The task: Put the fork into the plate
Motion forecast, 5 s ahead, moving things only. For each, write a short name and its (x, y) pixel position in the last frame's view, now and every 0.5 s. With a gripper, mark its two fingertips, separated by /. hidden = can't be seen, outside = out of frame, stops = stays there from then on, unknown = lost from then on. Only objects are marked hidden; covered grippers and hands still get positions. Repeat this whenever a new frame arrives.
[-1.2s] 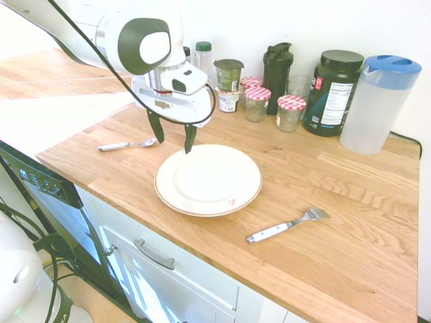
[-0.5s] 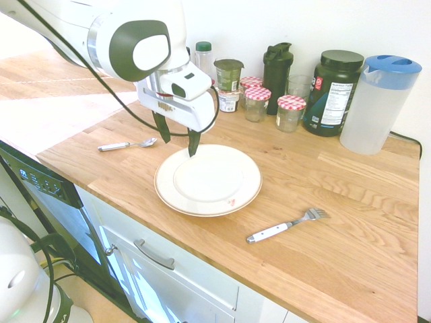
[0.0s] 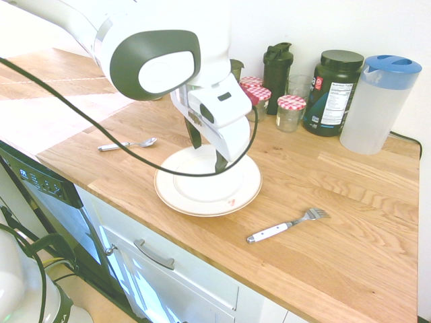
fork with white handle: (288, 225) (288, 225) (288, 225) (288, 225) (288, 225) (288, 226) (289, 226) (289, 226) (278, 201) (253, 167) (212, 138)
gripper: (220, 170)/(199, 147) (234, 199)/(220, 167) (251, 252)/(243, 210) (260, 252)/(251, 211) (268, 253)/(258, 214) (277, 241)/(268, 210) (275, 238)/(271, 225) (274, 230)/(272, 227) (267, 229)/(266, 225) (235, 165)/(233, 162) (198, 144)/(196, 142)

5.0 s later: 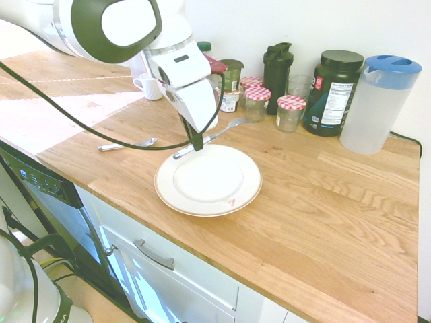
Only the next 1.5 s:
fork with white handle: (212, 138) (208, 145) (210, 154) (208, 161)
gripper: (198, 144)/(196, 142) (197, 150)/(195, 148) (199, 159)/(197, 157) (198, 165)/(196, 164)

